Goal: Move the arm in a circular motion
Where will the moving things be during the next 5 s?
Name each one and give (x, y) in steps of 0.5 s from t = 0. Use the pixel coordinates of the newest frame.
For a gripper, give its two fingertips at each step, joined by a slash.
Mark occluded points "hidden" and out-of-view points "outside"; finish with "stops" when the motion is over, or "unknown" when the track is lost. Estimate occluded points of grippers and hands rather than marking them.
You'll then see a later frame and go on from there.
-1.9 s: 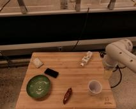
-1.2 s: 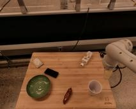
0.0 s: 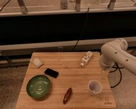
robot's right gripper: (103, 79)/(98, 63) (93, 79)/(88, 64) (87, 79)/(82, 64) (84, 78)/(80, 63) (82, 78)/(78, 63) (80, 76)/(77, 62) (79, 75)/(76, 60) (79, 74)/(76, 60) (80, 74)/(77, 60) (79, 73)/(76, 59) (78, 72)/(75, 58)

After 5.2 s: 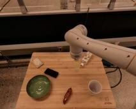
robot's right gripper: (77, 71)/(74, 58) (75, 70)/(73, 57) (73, 69)/(71, 55) (72, 67)/(70, 54) (71, 66)/(69, 53) (71, 66)/(70, 53) (70, 67)/(69, 53) (70, 68)/(69, 54) (71, 68)/(71, 54) stops

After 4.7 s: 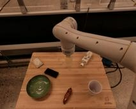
robot's right gripper: (70, 68)/(71, 54) (70, 68)/(71, 53) (69, 68)/(71, 53) (69, 68)/(72, 53) (69, 67)/(73, 53) (69, 68)/(74, 54) (69, 69)/(74, 55) (73, 74)/(78, 60) (81, 75)/(89, 62) (85, 69)/(93, 58) (78, 67)/(85, 56)

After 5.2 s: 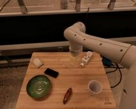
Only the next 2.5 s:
robot's right gripper: (73, 66)/(80, 55) (64, 68)/(69, 55) (66, 75)/(69, 60) (78, 79)/(83, 64) (92, 77)/(98, 63) (89, 69)/(96, 57)

